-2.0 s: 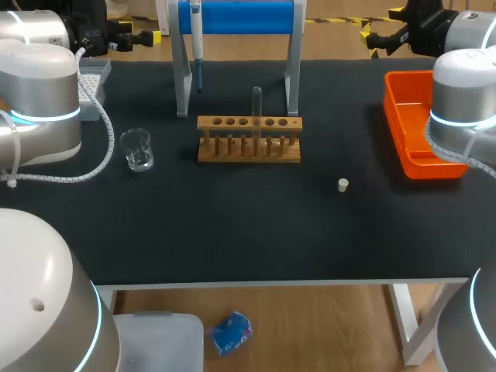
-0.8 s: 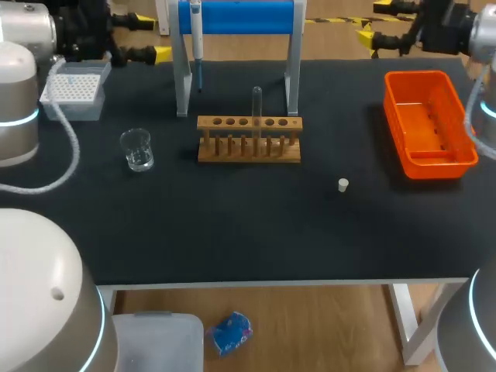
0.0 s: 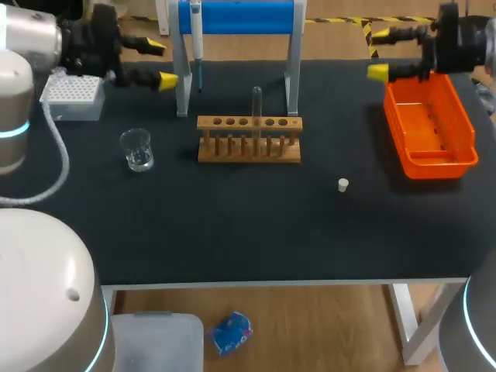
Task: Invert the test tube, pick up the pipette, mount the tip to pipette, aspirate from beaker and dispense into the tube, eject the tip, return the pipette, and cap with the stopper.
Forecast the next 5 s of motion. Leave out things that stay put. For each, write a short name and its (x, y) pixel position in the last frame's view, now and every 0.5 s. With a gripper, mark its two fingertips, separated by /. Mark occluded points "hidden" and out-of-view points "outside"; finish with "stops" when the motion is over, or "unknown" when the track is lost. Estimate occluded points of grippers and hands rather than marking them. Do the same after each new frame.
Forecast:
robot's left gripper: (167, 53)/(177, 79) (189, 73)/(200, 97) (199, 86)/(210, 110) (213, 96)/(224, 119) (214, 94)/(225, 118) (227, 99)/(237, 124) stops
robot's right gripper: (365, 71)/(366, 44) (354, 95)/(350, 68) (338, 105)/(334, 79) (318, 115)/(313, 89) (311, 118)/(305, 92) (287, 121)/(281, 94) (266, 119)/(260, 93) (252, 113)/(247, 98) (248, 111)/(245, 101) stops

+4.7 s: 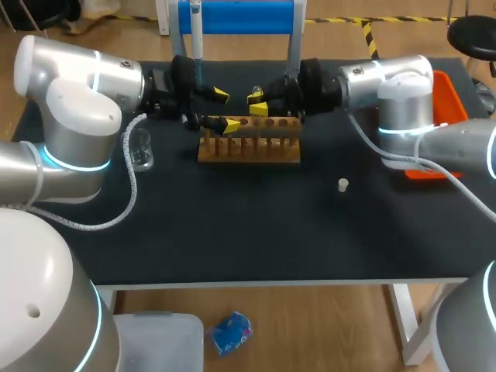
clear glass test tube: (257, 120) (257, 115) (257, 109) (265, 101) (280, 97) (284, 100) (294, 101) (298, 104) (295, 107) (288, 109) (284, 110)
robot's left gripper: (229, 99)/(239, 124) (229, 99)/(239, 124) (229, 99)/(239, 124) (229, 99)/(239, 124) (243, 85)/(249, 122) (251, 79)/(254, 121) (255, 86)/(251, 128) (253, 90)/(248, 126) (252, 95)/(248, 127) (269, 101)/(265, 131) (287, 101)/(282, 130)
robot's right gripper: (247, 109)/(245, 103) (248, 104)/(246, 98) (248, 97)/(246, 91) (249, 83)/(247, 76) (272, 73)/(269, 71) (274, 71)/(270, 71) (282, 69)/(279, 74) (284, 75)/(283, 82) (285, 72)/(285, 80) (276, 81)/(276, 88) (266, 80)/(266, 88)

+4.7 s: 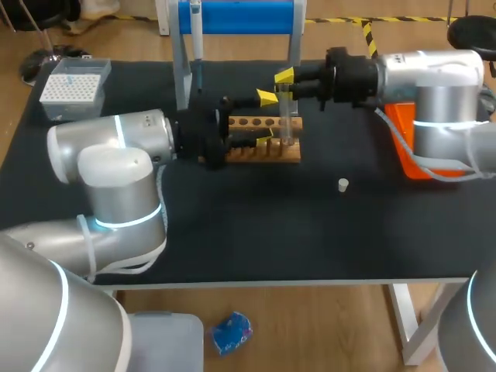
clear glass test tube: (285, 110) (283, 110) (280, 111) (274, 108) (262, 100) (251, 97) (251, 89) (250, 87) (259, 85) stops
robot's left gripper: (277, 103)/(273, 133) (289, 104)/(284, 126) (291, 112)/(288, 124) (290, 114)/(288, 121) (275, 103)/(274, 112) (262, 99)/(261, 109) (261, 80)/(261, 91) (259, 75)/(259, 84) (270, 70)/(270, 78) stops
robot's right gripper: (272, 80)/(272, 88) (264, 82)/(264, 90) (263, 82)/(263, 90) (263, 80)/(263, 90) (285, 69)/(284, 95) (296, 71)/(292, 83) (304, 95)/(302, 91) (303, 106)/(303, 85) (313, 129)/(311, 98) (314, 136)/(311, 105) (312, 135)/(310, 106)

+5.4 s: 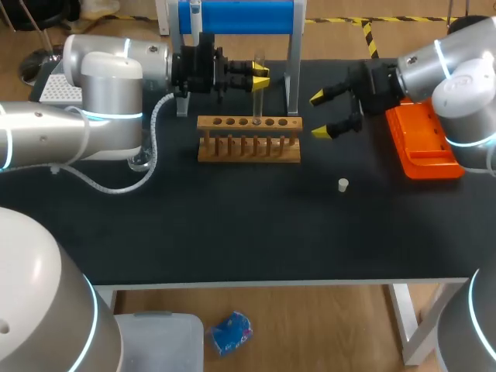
clear glass test tube: (259, 88) (258, 91) (256, 94) (255, 98) (254, 101) (253, 104) stops
robot's left gripper: (269, 73)/(269, 79) (268, 75)/(269, 81) (266, 77)/(267, 83) (264, 83)/(265, 89) (262, 89)/(263, 94) (262, 93)/(263, 98) (261, 95)/(262, 100) stops

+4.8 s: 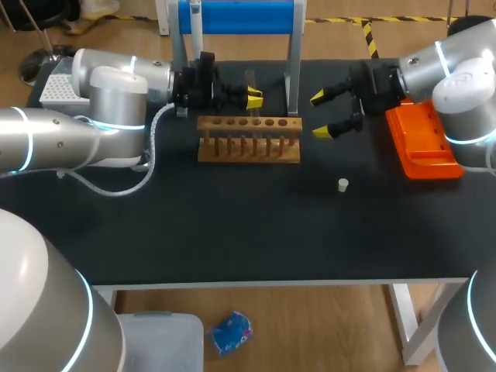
robot's left gripper: (262, 97)/(262, 101) (255, 90)/(257, 104) (228, 82)/(235, 102) (204, 81)/(215, 102) (190, 73)/(206, 92) (150, 70)/(177, 85) (144, 74)/(171, 89) (122, 80)/(150, 94) (83, 85)/(112, 98) (72, 81)/(102, 94) (46, 71)/(75, 85)
robot's right gripper: (312, 134)/(309, 106) (312, 134)/(309, 106) (312, 134)/(309, 106) (312, 134)/(309, 106) (312, 134)/(309, 106) (312, 134)/(309, 106) (310, 132)/(306, 103) (311, 152)/(306, 119) (316, 171)/(311, 136) (316, 175)/(310, 140) (327, 187)/(319, 154)

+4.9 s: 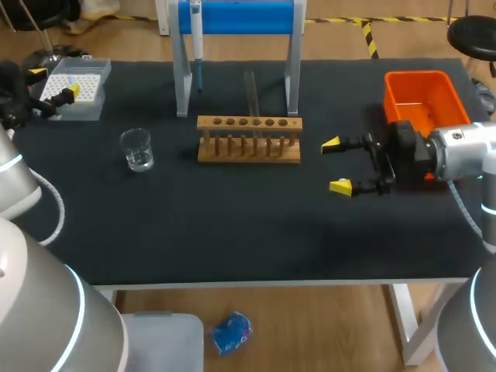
robot's left gripper: (48, 72)/(77, 86) (40, 70)/(68, 85) (41, 72)/(68, 84) (51, 73)/(73, 83) (61, 73)/(75, 79) (64, 73)/(75, 77) (66, 75)/(73, 77) stops

